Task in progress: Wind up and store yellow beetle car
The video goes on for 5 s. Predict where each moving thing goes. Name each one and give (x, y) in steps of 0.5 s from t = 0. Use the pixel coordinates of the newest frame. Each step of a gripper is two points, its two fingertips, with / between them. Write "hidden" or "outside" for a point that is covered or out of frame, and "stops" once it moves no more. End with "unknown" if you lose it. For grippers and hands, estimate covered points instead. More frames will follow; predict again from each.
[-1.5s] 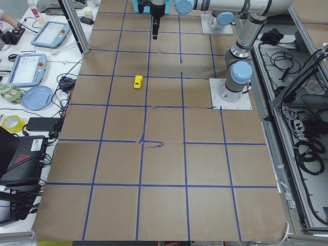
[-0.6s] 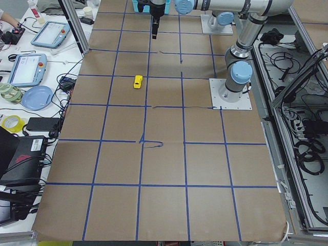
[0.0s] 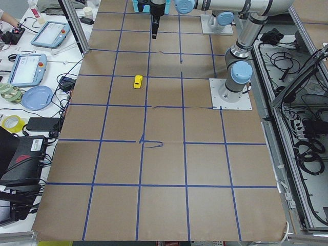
robot's left gripper: (154, 39)/(156, 29) (154, 39)/(156, 29) (153, 39)/(154, 29) (152, 39)/(154, 29) (150, 41)/(152, 31) (143, 47)/(151, 39) (134, 61)/(147, 58) (129, 73)/(142, 74) (130, 78)/(142, 80) (132, 78)/(143, 79) (134, 79)/(142, 80)

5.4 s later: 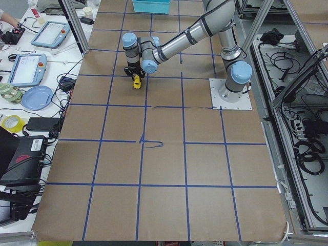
yellow beetle toy car: (137, 81) (136, 90) (137, 98) (138, 104) (139, 100) (142, 66) (145, 33) hidden hidden hidden (145, 18)
robot's left gripper: (134, 80)/(141, 81) (134, 86)/(139, 87) (135, 97)/(141, 97) (136, 103)/(142, 103) (134, 104)/(144, 104) (132, 101)/(144, 101) (134, 91)/(145, 91) (135, 72)/(147, 69) (138, 52)/(149, 47) (143, 45)/(152, 37) (147, 43)/(151, 33)

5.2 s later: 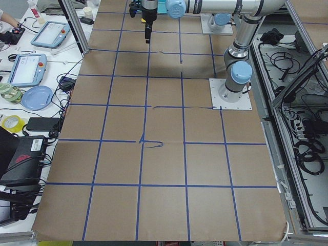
robot's right gripper: (150, 1)/outside (151, 8)/(141, 6) (150, 13)/(140, 12) (150, 17)/(141, 16) (148, 17)/(143, 16) (148, 11)/(144, 11) outside outside outside (155, 2)/(150, 1) outside

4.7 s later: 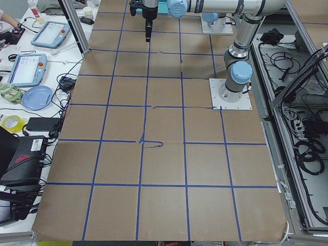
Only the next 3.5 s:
robot's right gripper: (156, 1)/(149, 0) outside outside outside outside outside outside outside

